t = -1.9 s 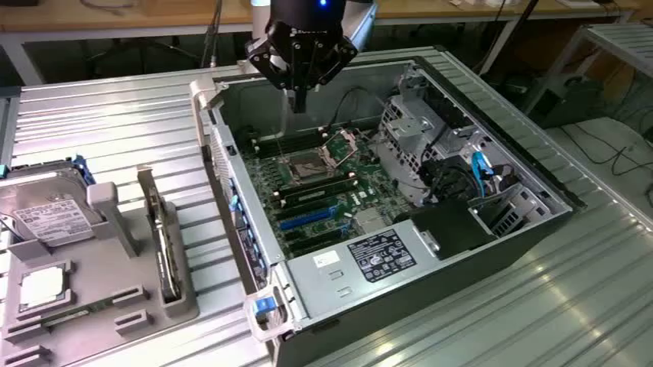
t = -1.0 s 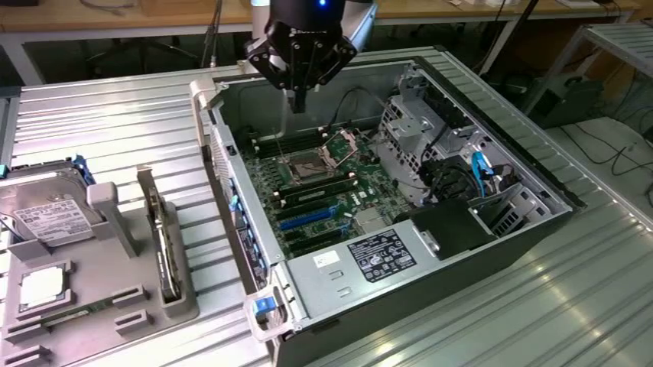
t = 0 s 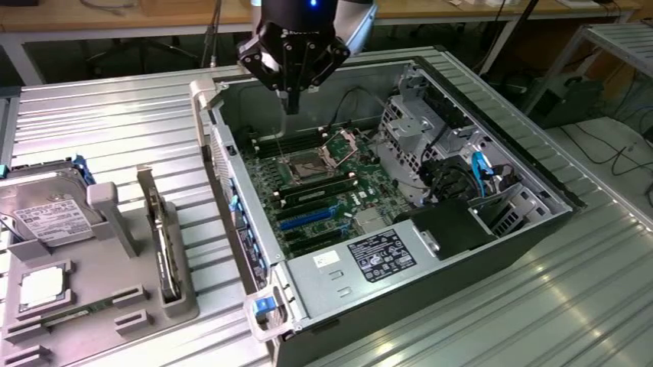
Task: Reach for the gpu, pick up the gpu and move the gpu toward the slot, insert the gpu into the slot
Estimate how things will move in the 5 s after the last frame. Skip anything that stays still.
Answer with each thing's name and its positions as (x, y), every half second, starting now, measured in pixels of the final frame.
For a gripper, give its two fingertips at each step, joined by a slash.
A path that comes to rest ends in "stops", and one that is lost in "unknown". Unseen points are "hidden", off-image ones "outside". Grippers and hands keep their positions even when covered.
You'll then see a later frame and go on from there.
gripper: (290, 110)/(290, 110) (286, 111)/(285, 111) (280, 113)/(280, 113) (275, 114)/(274, 114) (271, 115)/(271, 115) (268, 116)/(268, 116) (264, 118)/(264, 118) (260, 119)/(260, 119) (256, 120)/(256, 120) (251, 122)/(250, 122) (247, 123)/(246, 123)

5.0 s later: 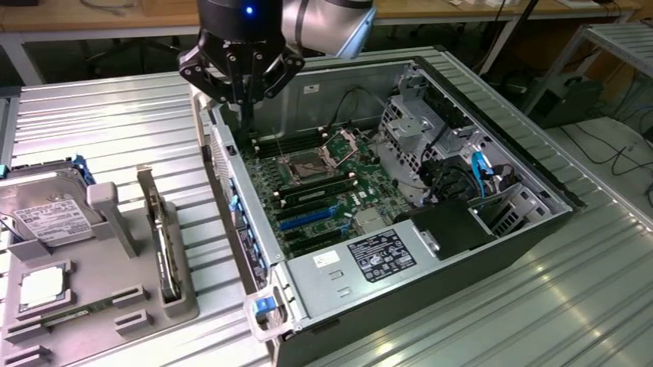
gripper: (247, 123)/(246, 123) (243, 124)/(242, 124) (238, 125)/(238, 125) (233, 127)/(233, 127) (228, 128)/(228, 128) (223, 130)/(223, 130) (218, 132)/(217, 132) (211, 134)/(210, 134) (205, 136)/(204, 136) (199, 137)/(199, 137) (193, 139)/(192, 139)

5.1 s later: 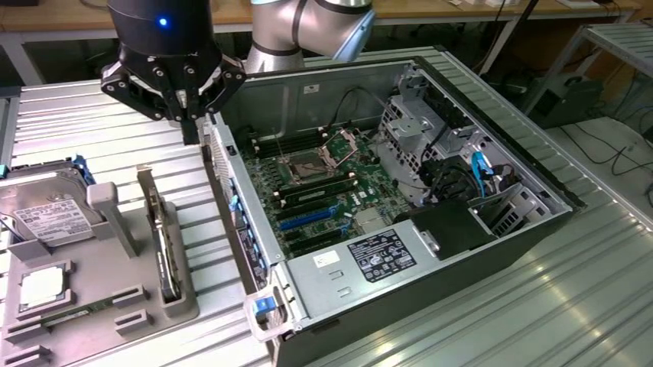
gripper: (192, 139)/(191, 140) (186, 141)/(185, 141) (180, 143)/(179, 143) (173, 144)/(173, 145) (167, 146)/(166, 146) (159, 148)/(159, 149) (152, 151)/(151, 151) (144, 153)/(143, 153) (135, 156)/(134, 156) (127, 158)/(126, 158) (126, 158)/(126, 159)

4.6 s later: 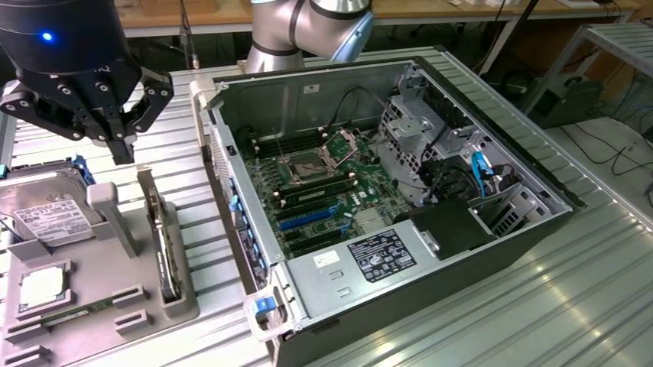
gripper: (127, 158)/(126, 159) (126, 158)/(126, 159) (126, 158)/(126, 159) (126, 158)/(126, 159) (137, 157)/(115, 160) (148, 154)/(102, 161) (156, 150)/(91, 160) (156, 150)/(90, 162) (157, 153)/(91, 165) (157, 156)/(92, 168) (158, 159)/(93, 172)

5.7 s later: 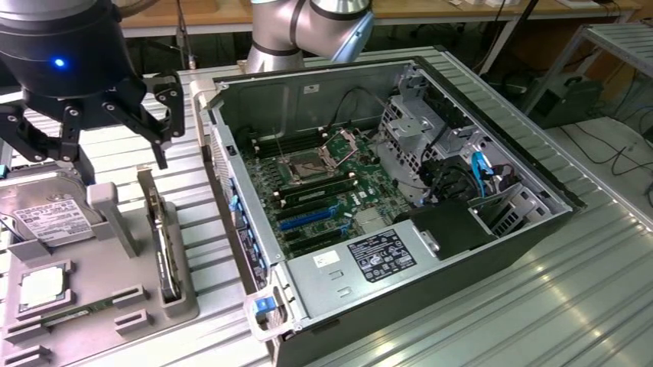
gripper: (160, 164)/(95, 178) (161, 168)/(96, 182) (162, 172)/(98, 186) (163, 177)/(101, 192) (165, 182)/(103, 196) (166, 185)/(104, 200) (167, 189)/(105, 203) (168, 192)/(107, 206) (169, 195)/(108, 210) (169, 198)/(109, 213) (170, 202)/(110, 217)

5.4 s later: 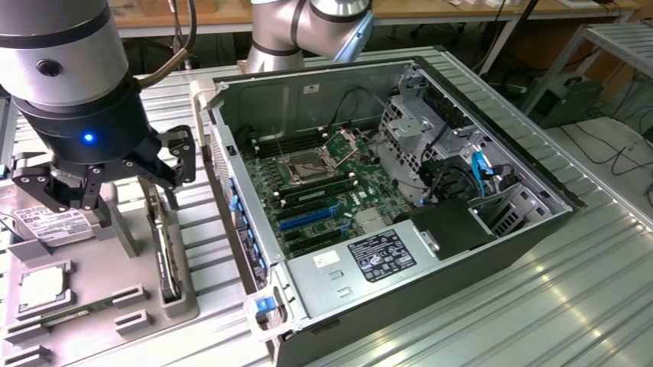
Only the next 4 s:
gripper: (172, 205)/(112, 221) (172, 209)/(113, 225) (173, 212)/(115, 228) (174, 214)/(116, 231) (175, 217)/(118, 234) (176, 220)/(119, 237) (177, 222)/(121, 239) stops

